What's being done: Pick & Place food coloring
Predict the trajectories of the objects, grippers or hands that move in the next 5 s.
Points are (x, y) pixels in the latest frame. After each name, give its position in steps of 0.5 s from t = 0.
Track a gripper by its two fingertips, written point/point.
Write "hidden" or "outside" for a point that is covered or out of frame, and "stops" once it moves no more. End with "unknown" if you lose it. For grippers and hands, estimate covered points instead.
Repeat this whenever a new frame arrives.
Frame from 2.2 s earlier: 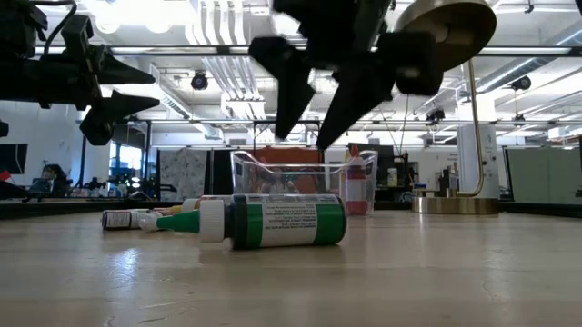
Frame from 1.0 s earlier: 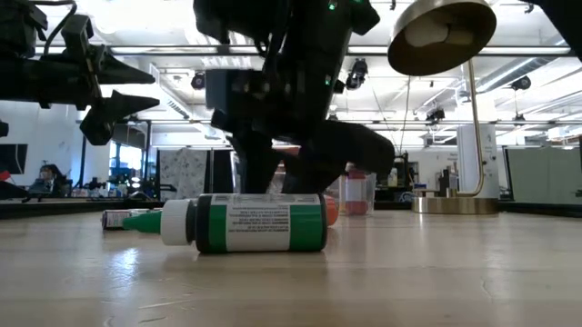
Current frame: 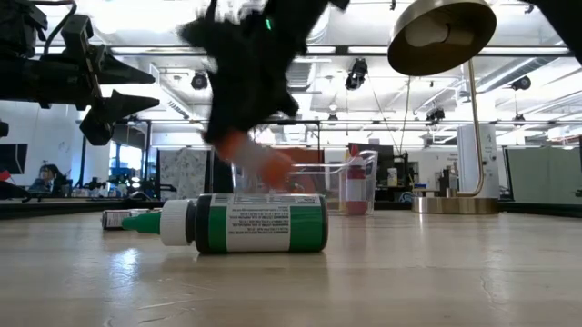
large orange food coloring bottle: (249, 153) (307, 98) (348, 148) (346, 175) (344, 180) (341, 180) (340, 180) stops
robot's right gripper: (210, 140)/(221, 144) (293, 73)/(309, 78) (333, 120)/(348, 123) (333, 156)/(349, 157) (315, 150)/(340, 153) (325, 119)/(355, 132) (337, 114)/(369, 123) (336, 117)/(372, 127) (328, 153)/(363, 154) (331, 155)/(358, 154) (329, 160)/(350, 160)

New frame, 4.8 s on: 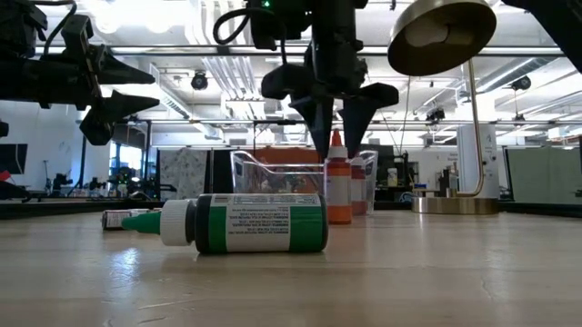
large orange food coloring bottle: (337, 180) (335, 178) (313, 134) (311, 137) (327, 173) (331, 183) stops
robot's left gripper: (156, 105)/(156, 88) (156, 105)/(156, 88) (156, 105)/(156, 88) (156, 105)/(156, 88) (156, 105)/(156, 88) (156, 105)/(156, 88) (156, 105)/(156, 88) (156, 105)/(156, 88) (156, 105)/(156, 85) (154, 47)/(147, 23) (164, 84)/(164, 64)
robot's right gripper: (326, 156)/(351, 156) (335, 163)/(350, 163) (295, 93)/(307, 96) (308, 127)/(319, 128) (316, 158)/(327, 159) (321, 167)/(336, 167) (274, 106)/(288, 114) (253, 89)/(260, 95) (323, 92)/(335, 99) (423, 78)/(419, 80) (469, 83)/(476, 87)

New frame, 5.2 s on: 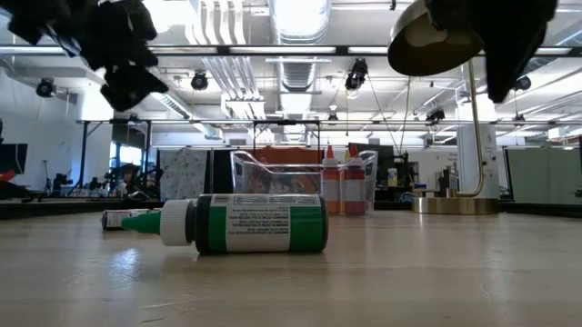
large green food coloring bottle: (234, 223) (234, 223) (243, 218) (254, 220) (258, 223) (266, 220) (150, 122) hidden hidden hidden hidden
small black food coloring bottle: hidden hidden (156, 221) (156, 221) (156, 221) (156, 221) (156, 221) (156, 221) (156, 221) (162, 221) (168, 221)
robot's left gripper: (168, 95)/(162, 76) (158, 124)/(137, 106) (172, 148)/(147, 129) (215, 152)/(203, 141) (215, 216)/(198, 219) (224, 234)/(214, 239) (90, 109)/(80, 98) outside outside outside outside
robot's right gripper: (491, 100)/(495, 102) (520, 116)/(518, 117) outside/(569, 139) outside/(572, 156) outside/(572, 165) outside/(574, 168) outside/(570, 168) outside (573, 172)/(572, 169) (566, 171)/(567, 168) (565, 171)/(565, 168)

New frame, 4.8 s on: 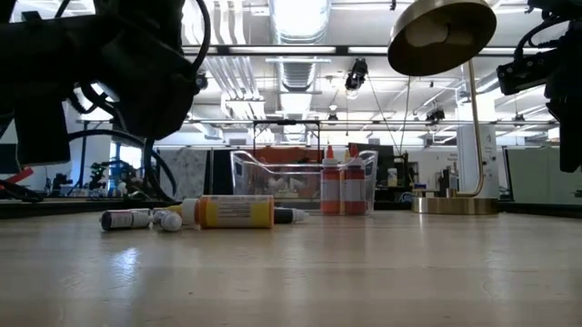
large green food coloring bottle: hidden hidden hidden hidden hidden hidden hidden hidden (208, 89) (263, 157) (259, 179)
robot's left gripper: outside outside outside outside outside outside outside outside (211, 72)/(213, 70) (265, 137)/(266, 138) (265, 160)/(266, 163)
robot's right gripper: (565, 171)/(566, 168) (560, 170)/(561, 167) (562, 171)/(563, 167) (560, 171)/(562, 167) (556, 170)/(561, 167) (550, 169)/(559, 167) (554, 174)/(563, 171) (556, 177)/(565, 173) (554, 177)/(564, 173) (548, 175)/(561, 172) (547, 175)/(561, 172)

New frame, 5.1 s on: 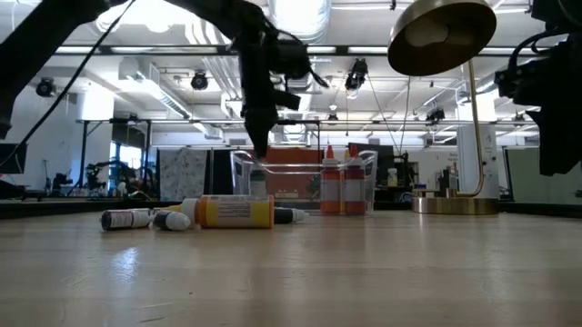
large yellow food coloring bottle: (221, 212) (221, 212) (221, 212) (221, 212) (228, 203) (128, 126) hidden hidden hidden hidden hidden
small black food coloring bottle: (173, 221) (173, 221) (173, 221) (173, 221) (163, 221) (156, 222) stops
robot's left gripper: (264, 152)/(265, 155) (225, 103)/(217, 97) (203, 172)/(194, 174) (201, 204)/(195, 208) (208, 215)/(204, 218) (96, 113)/(90, 108) outside outside outside outside outside

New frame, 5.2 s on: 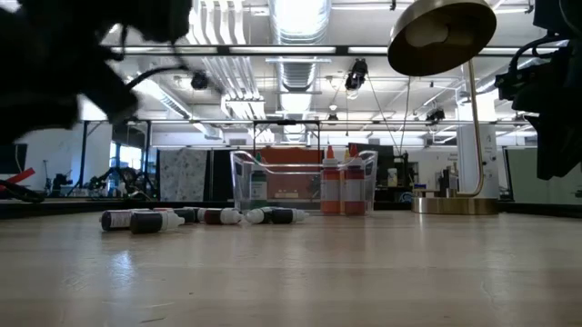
small black food coloring bottle: (155, 222) (155, 222) (155, 222) (152, 221) (261, 120) (301, 207) stops
small dark red food coloring bottle: (126, 220) (126, 220) (126, 220) (115, 220) (116, 220) (116, 220) (116, 220) (114, 218) (99, 220) (94, 220) (93, 220)
small dark blue food coloring bottle: (132, 217) (132, 217) (132, 217) hidden (132, 217) (132, 217) (132, 217) (132, 217) (131, 217) (189, 156) (278, 192)
robot's left gripper: outside (155, 186)/(164, 184) (152, 218)/(168, 218) (148, 235)/(157, 238) (265, 123)/(268, 123) (267, 93)/(282, 87) (141, 163)/(146, 164) (131, 209)/(142, 212) (139, 221)/(145, 222) (176, 183)/(179, 182) (282, 83)/(293, 79)
robot's right gripper: (541, 178)/(555, 175) (541, 178)/(555, 175) (542, 178)/(556, 175) (545, 179)/(559, 176) (546, 179)/(562, 177) (549, 180)/(566, 178) stops

